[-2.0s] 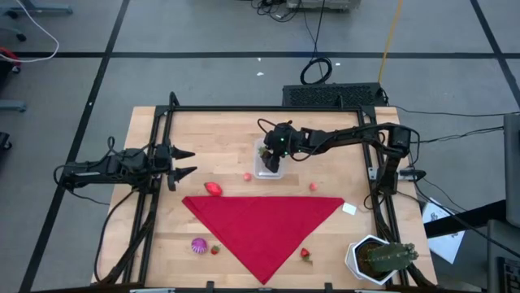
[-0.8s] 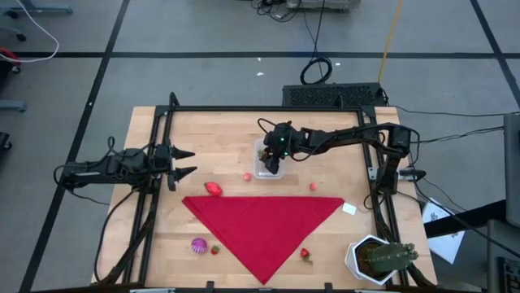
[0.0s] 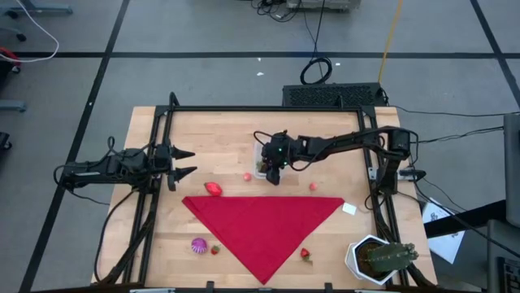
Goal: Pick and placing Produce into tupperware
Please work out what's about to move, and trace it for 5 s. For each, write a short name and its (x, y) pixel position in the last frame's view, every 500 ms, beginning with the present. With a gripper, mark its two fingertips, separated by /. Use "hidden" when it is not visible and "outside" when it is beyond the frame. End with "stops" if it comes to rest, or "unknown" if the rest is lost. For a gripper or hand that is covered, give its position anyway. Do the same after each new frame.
robot's right gripper: (259, 171)/(260, 165) (261, 173)/(262, 166) (263, 174)/(264, 167) (263, 175)/(264, 168) (263, 175)/(264, 168) (263, 175)/(264, 168) (263, 172)/(264, 165) (261, 172)/(262, 163) (259, 175)/(260, 165) (254, 194)/(252, 183) (274, 201)/(273, 190)

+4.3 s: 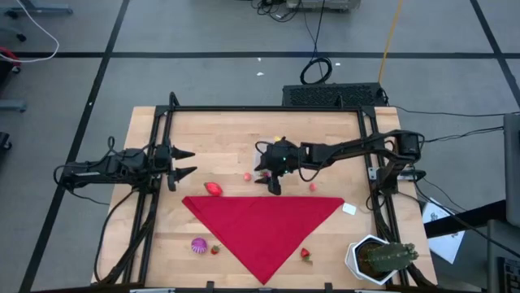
robot's left gripper: (195, 155)/(197, 168) (196, 155)/(198, 168) (209, 162)/(211, 175) (228, 170)/(229, 184) (240, 168)/(242, 182) (242, 169)/(244, 182) (243, 169)/(245, 182) (246, 171)/(248, 184) stops
robot's right gripper: (254, 183)/(254, 172) (264, 201)/(262, 190) (281, 200)/(281, 189) (281, 194)/(279, 182) (279, 190)/(278, 178) stops

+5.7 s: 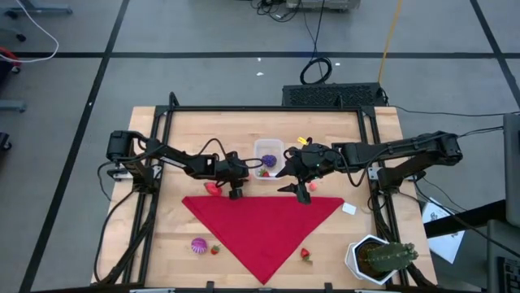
small pink berry: (247, 177) (245, 169) (251, 160) (261, 152) (265, 154) (261, 150) (260, 150) hidden hidden hidden hidden
robot's left gripper: (248, 175)/(248, 180) (244, 169)/(245, 175) (250, 148)/(252, 155) (263, 150)/(264, 156) (264, 151)/(265, 157) (260, 148)/(262, 154) (259, 145)/(260, 151) (257, 145)/(259, 151) (258, 145)/(259, 151) (256, 150)/(257, 156) (262, 150)/(263, 156)
robot's right gripper: (278, 190)/(276, 178) (278, 190)/(276, 178) (277, 190)/(276, 178) (275, 188)/(273, 175) (276, 187)/(274, 175) (273, 177)/(272, 164) (271, 170)/(271, 157) (276, 154)/(277, 139) (278, 146)/(280, 130) (280, 140)/(283, 124) (280, 139)/(282, 123)

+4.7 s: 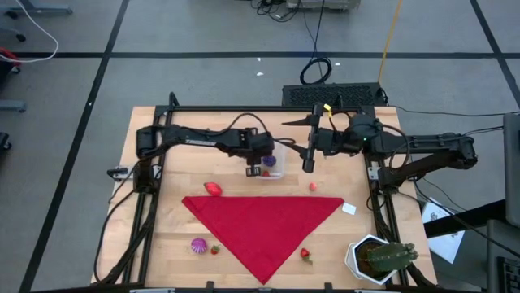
robot's left gripper: (259, 151)/(259, 157) (263, 150)/(263, 156) (263, 147)/(264, 153) (264, 148)/(264, 154) (264, 148)/(264, 154) (266, 147)/(266, 153) (266, 149)/(266, 155) (270, 152)/(270, 159) (267, 143)/(269, 158) (263, 136)/(266, 151) (262, 131)/(265, 146)

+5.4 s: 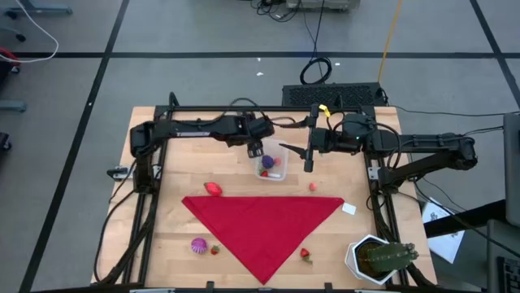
robot's left gripper: (253, 121)/(257, 136) (208, 124)/(217, 138) (203, 149)/(210, 163) (207, 165)/(208, 181) (211, 176)/(208, 193) (214, 180)/(210, 195) (213, 182)/(210, 197) (218, 180)/(215, 195) stops
robot's right gripper: (279, 143)/(281, 127) (287, 146)/(288, 130) (277, 166)/(275, 151) stops

